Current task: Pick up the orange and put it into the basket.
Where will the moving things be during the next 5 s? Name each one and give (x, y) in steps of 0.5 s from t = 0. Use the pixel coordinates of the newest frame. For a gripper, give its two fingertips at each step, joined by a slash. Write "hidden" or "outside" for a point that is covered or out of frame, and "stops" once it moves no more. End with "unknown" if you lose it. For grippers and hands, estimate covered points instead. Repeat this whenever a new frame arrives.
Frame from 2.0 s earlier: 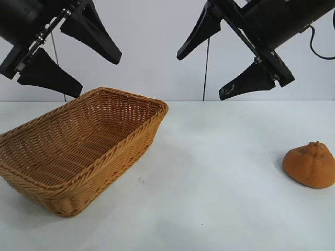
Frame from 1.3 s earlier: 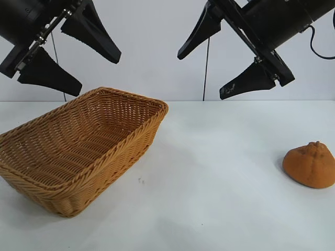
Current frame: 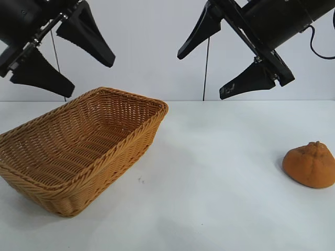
brown wicker basket: (79, 150) (79, 150) (79, 150) (79, 150) (84, 149) (99, 144) (112, 133) (122, 139) (125, 153) (126, 157) (126, 157)
left gripper: (111, 66)/(70, 97) (34, 66)/(0, 86) (27, 125)/(0, 149) (38, 155)/(1, 186) (41, 173)/(7, 202) (32, 162)/(22, 173) (43, 136)/(30, 141) (54, 139)/(41, 142) (63, 152)/(48, 154) (48, 121)/(28, 126) (27, 75)/(0, 84)

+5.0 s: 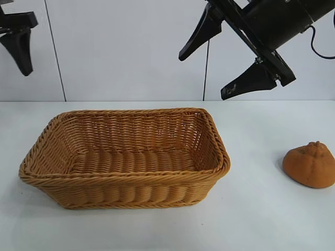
knobbed orange: (310, 165) (310, 165) (310, 165) (310, 165) (310, 165) (310, 165) (310, 165) (310, 165) (311, 165) (316, 137) (271, 103)
right gripper: (180, 60)/(222, 98) (180, 60)/(222, 99) (180, 60)/(222, 99) (196, 72)/(242, 105) (225, 91)/(276, 114) (253, 109)/(309, 123) (299, 112)/(332, 123) (296, 133)/(334, 145) (300, 161)/(334, 160) (311, 138)/(334, 135) (266, 104)/(291, 99)

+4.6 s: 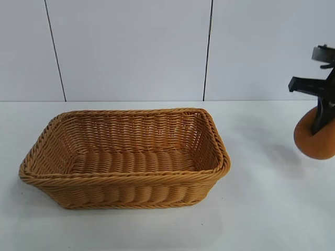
knobbed orange: (317, 133) (265, 98) (213, 63) (144, 92) (131, 147) (132, 152) stops
right gripper: (313, 134)/(334, 131) (260, 100)/(285, 95) (207, 65)/(235, 59) (139, 96)/(163, 90) (124, 143)/(150, 140) (107, 120)/(151, 126) (140, 86)/(186, 88) (213, 81)/(250, 84) (286, 75)/(314, 80) outside outside

